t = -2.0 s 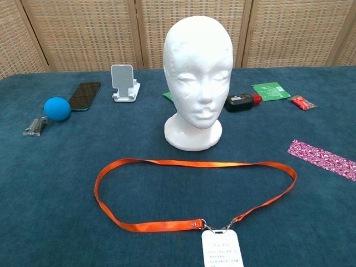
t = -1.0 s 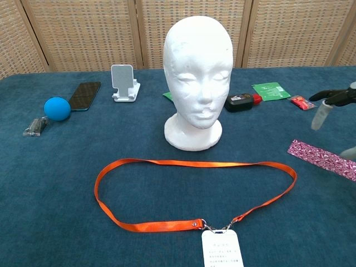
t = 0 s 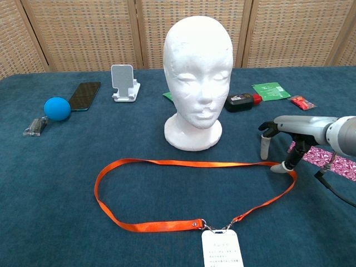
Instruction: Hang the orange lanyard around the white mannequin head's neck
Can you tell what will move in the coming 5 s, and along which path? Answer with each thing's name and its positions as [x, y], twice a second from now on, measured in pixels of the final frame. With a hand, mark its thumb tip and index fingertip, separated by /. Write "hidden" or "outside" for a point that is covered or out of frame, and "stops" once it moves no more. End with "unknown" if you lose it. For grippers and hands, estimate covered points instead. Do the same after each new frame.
orange lanyard with white badge: [199, 210] [199, 210] [201, 209] [202, 208] [202, 208] [202, 208] [202, 208] [202, 209] [203, 203] [205, 189] [211, 160]
left robot hand: outside outside outside [38, 137]/[56, 79] [107, 155]/[119, 131] [129, 165]/[135, 155] [134, 167]/[138, 161] [136, 165]/[136, 162] [133, 143]/[134, 140] [131, 103]/[132, 99] [131, 51]/[131, 47]
right robot hand: [271, 169]/[264, 159] [265, 164]/[265, 159] [266, 157]/[267, 154] [269, 153]/[270, 150] [267, 153]/[268, 149] [267, 153]/[268, 150] [267, 154]/[268, 150] [268, 154]/[269, 150] [270, 144]/[270, 140] [274, 116]/[273, 112] [267, 58]/[267, 53]

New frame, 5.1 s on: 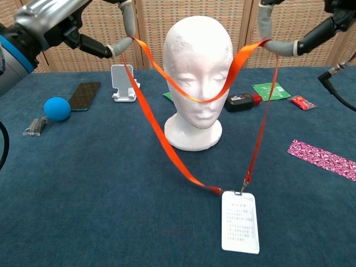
orange lanyard with white badge: [212, 153] [204, 95] [197, 78] [194, 76] [198, 103] [200, 123] [200, 123] [200, 123] [200, 123] [200, 123] [204, 125]
left robot hand: [131, 39]/[131, 36] [125, 8]/[123, 3] [127, 11]/[125, 7] [128, 24]/[127, 8] [125, 37]/[123, 0] [94, 31]/[90, 0] outside outside outside outside outside
right robot hand: [265, 45]/[265, 40] [264, 0]/[263, 0] [257, 0]/[256, 0] [253, 0]/[252, 0] [254, 6]/[257, 0] [288, 12]/[295, 0] outside [355, 142]/[333, 121] [331, 138]/[302, 120] [296, 139]/[266, 125] [284, 146]/[257, 135]

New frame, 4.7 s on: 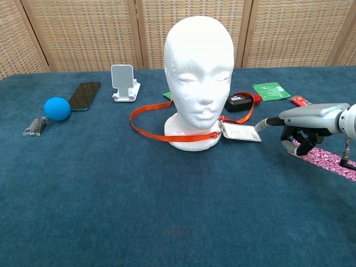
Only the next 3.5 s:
orange lanyard with white badge: [200, 123] [206, 127] [211, 132] [216, 144] [219, 165] [222, 187] [222, 192] [222, 192]
right robot hand: [283, 142]/[256, 129] [284, 149]/[258, 138] [286, 157]/[259, 150] [293, 179]/[259, 172] [297, 215]/[257, 208] [300, 248]/[252, 243] [296, 167]/[250, 167] outside

